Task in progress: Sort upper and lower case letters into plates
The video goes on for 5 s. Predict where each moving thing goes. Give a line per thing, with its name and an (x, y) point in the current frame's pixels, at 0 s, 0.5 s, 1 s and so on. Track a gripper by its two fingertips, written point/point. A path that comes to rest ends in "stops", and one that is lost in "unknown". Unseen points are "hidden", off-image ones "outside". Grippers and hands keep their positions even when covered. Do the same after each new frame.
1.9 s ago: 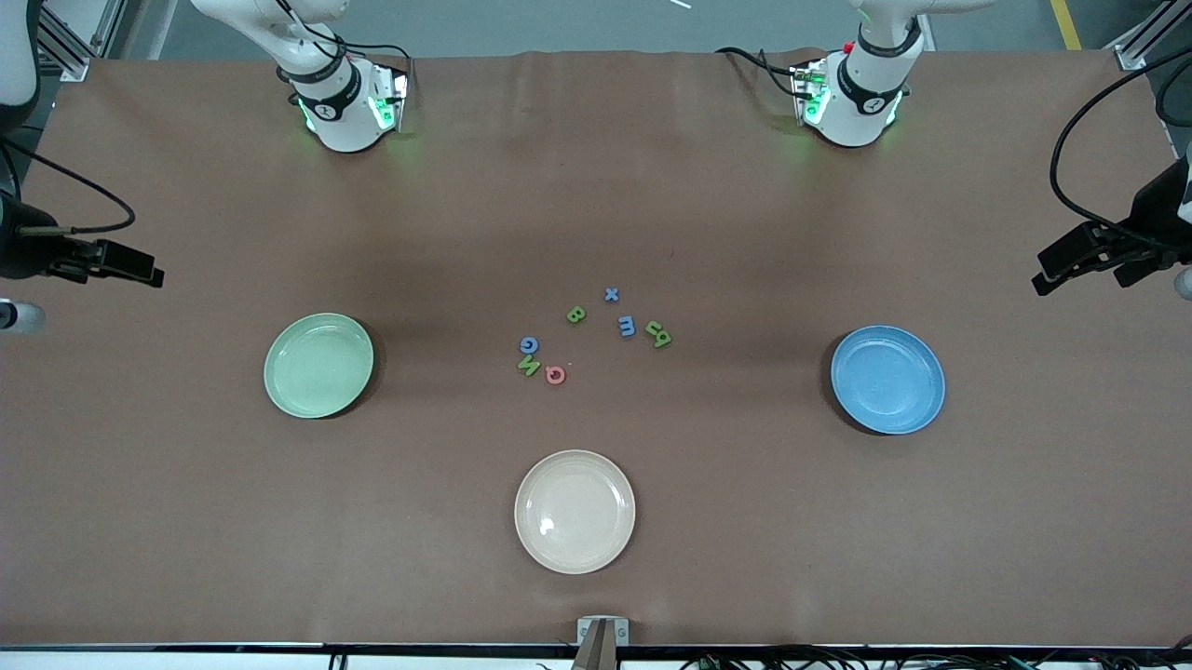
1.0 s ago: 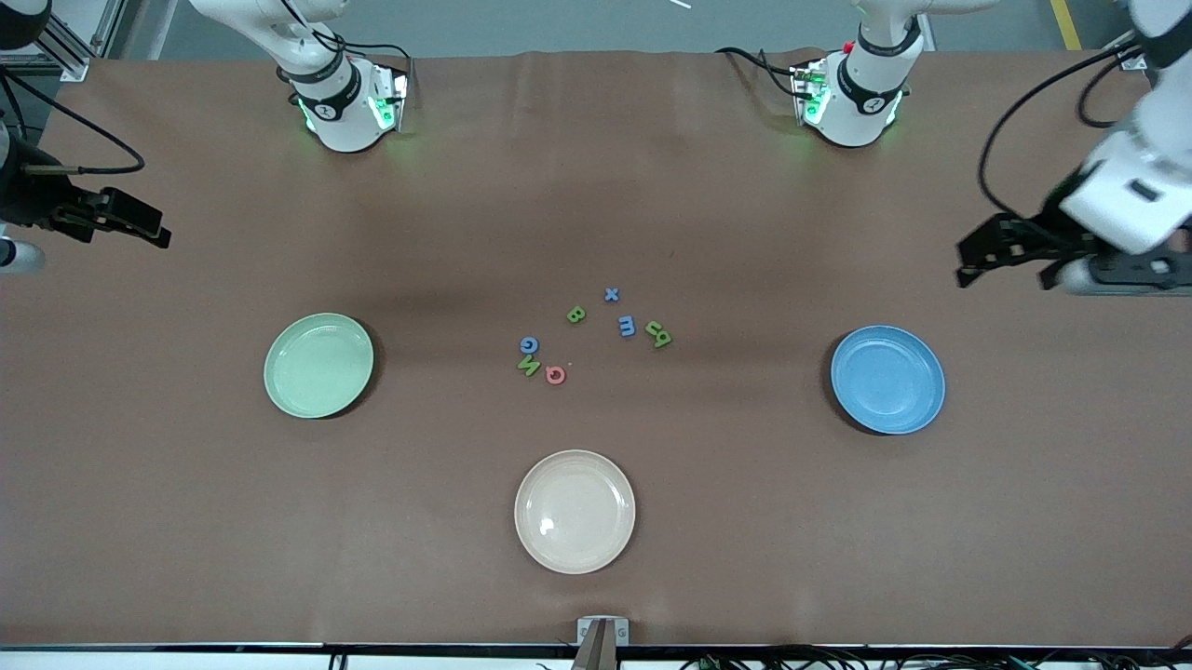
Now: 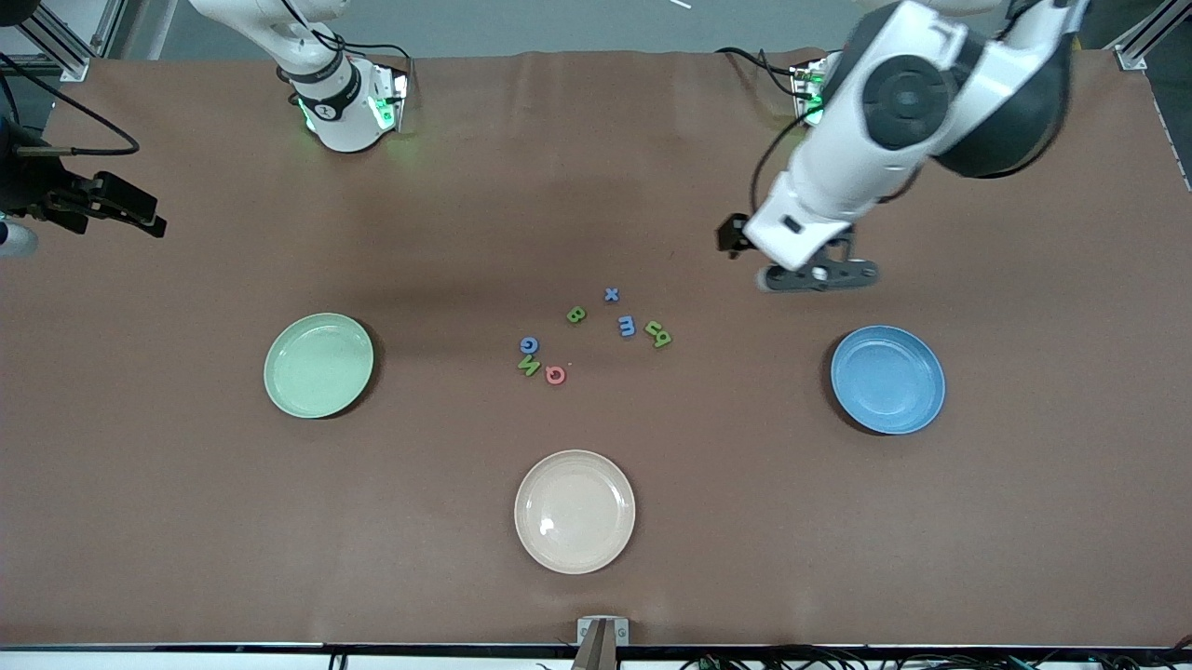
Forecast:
robot's left gripper: (731, 254)/(794, 251) (634, 260)/(690, 253) (607, 270)/(657, 265) (590, 283)/(636, 278) (591, 288)/(630, 285) (586, 294)/(624, 292) (590, 295)/(624, 295) (593, 296)/(623, 296) stops

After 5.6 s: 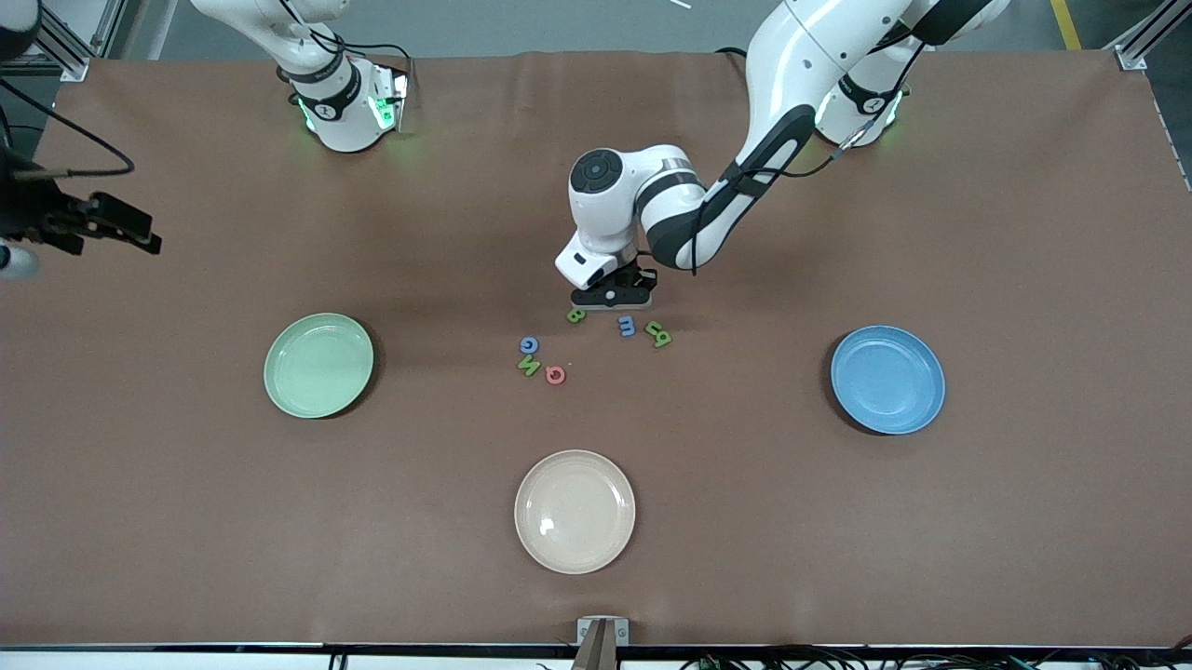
robot's left gripper: (614, 304)/(628, 304) (649, 302)/(664, 302) (723, 303)/(738, 304) (807, 317)/(823, 319) (857, 330)/(873, 332) (883, 344)/(898, 347) (891, 348)/(905, 351) (889, 348)/(905, 352) (869, 342)/(908, 352) (815, 325)/(868, 334) (720, 305)/(771, 307)
robot's right gripper: (85, 249)/(157, 248) (180, 366)/(241, 364) (294, 375)/(347, 393) (377, 375)/(422, 403) (427, 377)/(467, 408) (487, 365)/(521, 396) (494, 363)/(528, 393) (495, 361)/(530, 390) (502, 356)/(537, 383) (508, 353)/(541, 379) (518, 361)/(535, 375)

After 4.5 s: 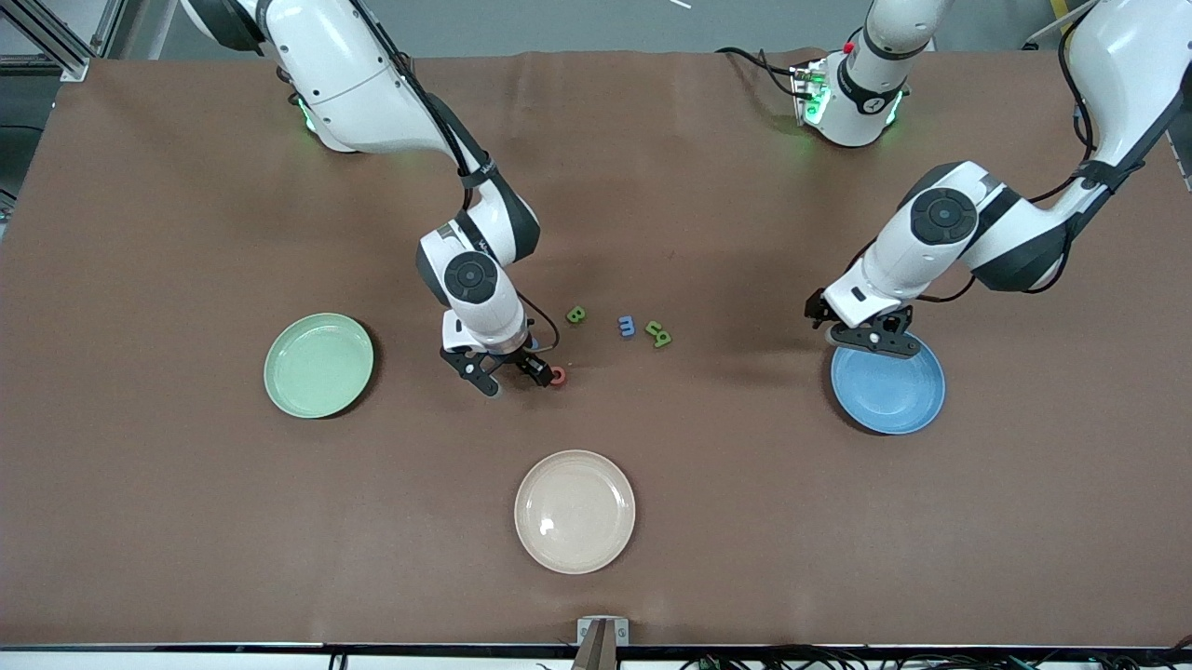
robot's left gripper: (815, 325)/(867, 334) (720, 305)/(771, 307) (634, 301)/(684, 295) (639, 330)/(685, 316) (612, 320)/(655, 304) (602, 322)/(640, 307) (609, 329)/(644, 315) (611, 329)/(636, 319) (615, 328)/(629, 323) (616, 329)/(629, 324) (635, 337)/(648, 332)
robot's right gripper: (508, 353)/(541, 379) (518, 361)/(535, 375) (469, 366)/(486, 376) (333, 356)/(353, 362) (303, 345)/(322, 349) (305, 350)/(324, 353) (298, 348)/(331, 353) (294, 348)/(338, 355) (349, 344)/(391, 358) (431, 332)/(473, 357) (450, 339)/(489, 365)

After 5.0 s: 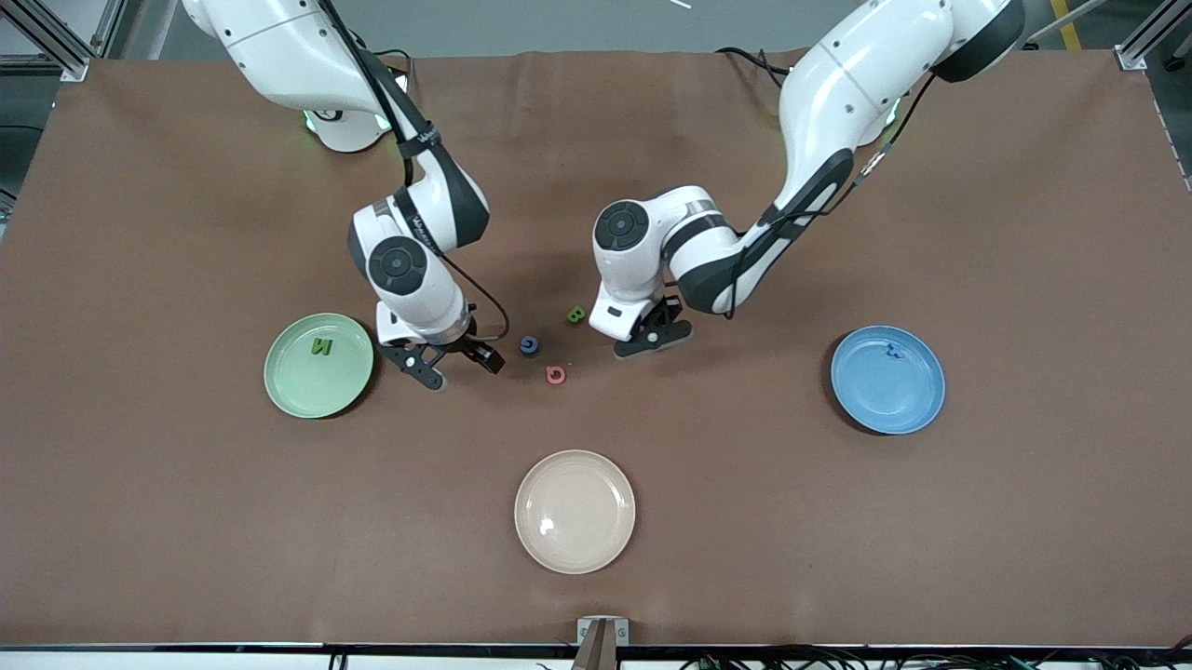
blue letter G: (529, 344) (529, 344) (529, 344) (529, 344) (529, 344) hidden hidden hidden hidden hidden (350, 363)
robot's left gripper: (639, 338)/(652, 333) (704, 346)/(720, 342) (796, 342)/(812, 340) (844, 348)/(860, 347) (886, 359)/(901, 360) (902, 369)/(917, 371) (908, 375)/(923, 377) (899, 376)/(924, 380) (852, 361)/(903, 365) (768, 327)/(818, 315) (672, 311)/(715, 288)
robot's right gripper: (453, 339)/(491, 365) (497, 326)/(533, 354) (519, 331)/(545, 349) (523, 339)/(537, 348) (516, 343)/(530, 353) (440, 361)/(455, 369) (374, 359)/(390, 366) (334, 358)/(350, 364) stops

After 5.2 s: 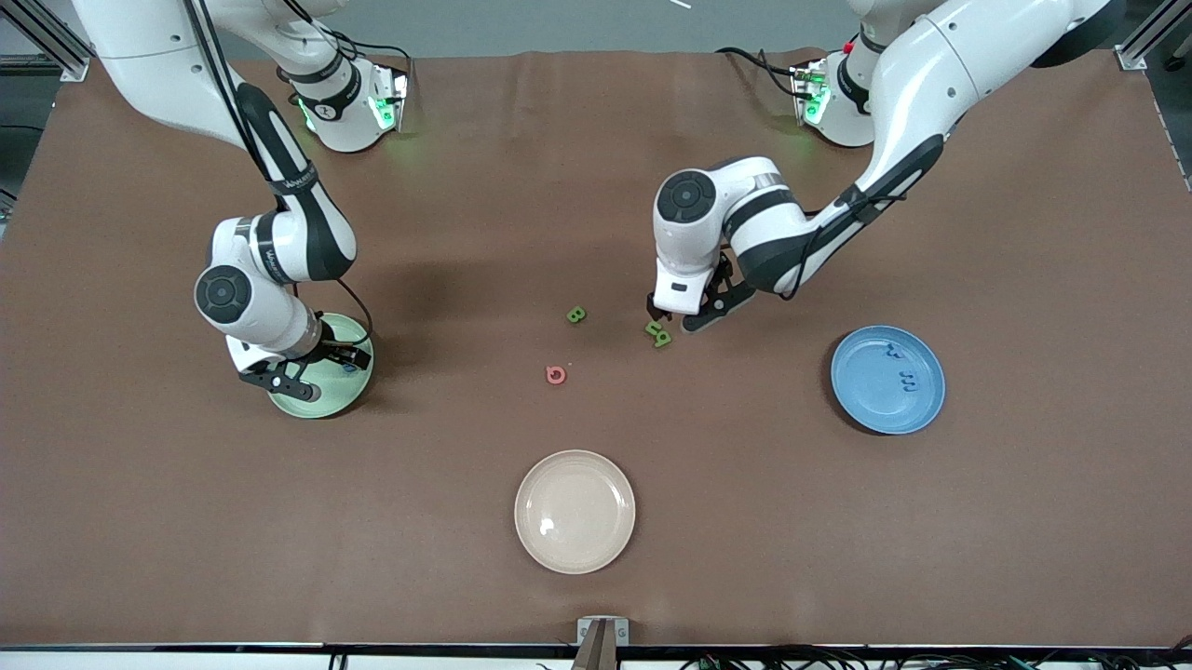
red letter Q: (555, 374) (555, 374) (555, 374) (555, 374) hidden (555, 374) (555, 374) hidden hidden hidden (287, 376)
robot's left gripper: (669, 315)/(710, 290) (660, 333)/(695, 303) (640, 335)/(672, 305) (643, 340)/(671, 312) (641, 339)/(667, 314) (641, 338)/(663, 317) (644, 335)/(655, 324) (640, 330)/(650, 321) (652, 327)/(663, 319) (737, 333)/(750, 327) (817, 342)/(831, 338)
robot's right gripper: (325, 353)/(361, 364) (384, 345)/(426, 366) (481, 345)/(517, 374) (513, 350)/(546, 382) (531, 350)/(562, 381) (540, 357)/(564, 377) (537, 362)/(555, 377) (446, 369)/(464, 382) (331, 360)/(352, 369) (273, 367)/(295, 373) (266, 367)/(291, 372)

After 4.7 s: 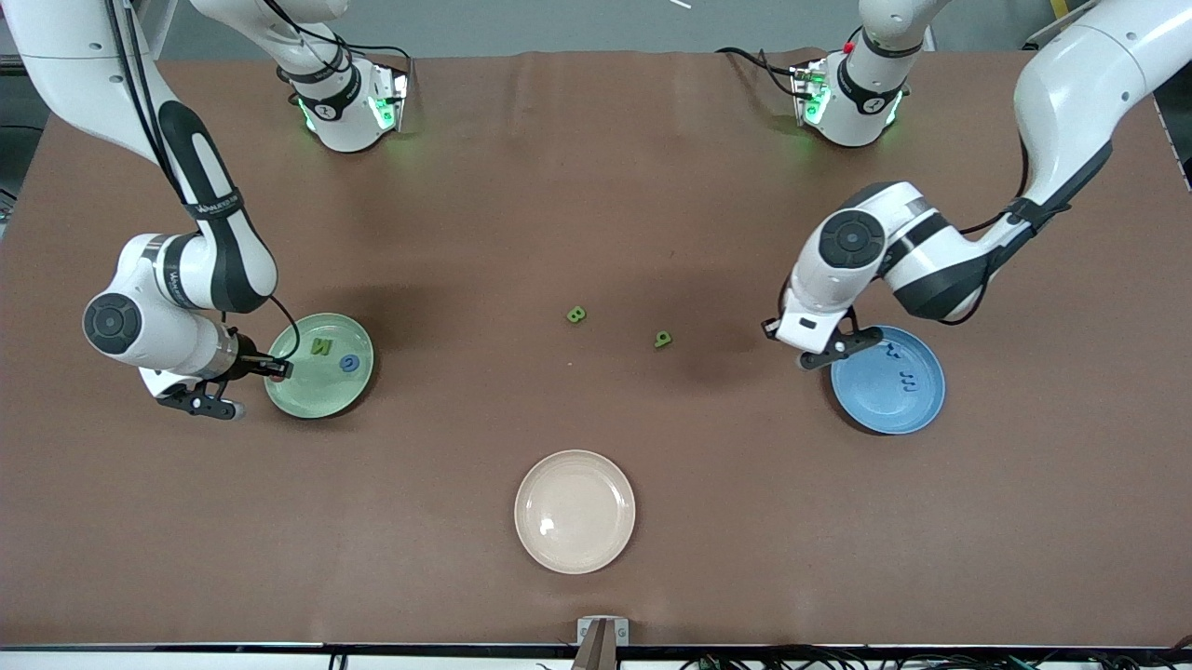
robot's left gripper: (788, 336)/(802, 331) (840, 349)/(853, 346) (863, 360)/(876, 357) (868, 362)/(881, 360) (865, 364)/(886, 359) (840, 363)/(887, 353) (766, 347)/(816, 333) (673, 343)/(718, 321) (640, 344)/(684, 322) stops
robot's right gripper: (266, 367)/(288, 372) (258, 365)/(297, 373) (264, 363)/(310, 372) (369, 338)/(414, 357) (456, 316)/(497, 341) (504, 314)/(542, 341) (539, 289)/(574, 317) (555, 290)/(589, 317) (563, 306)/(582, 320) (547, 328)/(558, 335) (400, 369)/(414, 376)

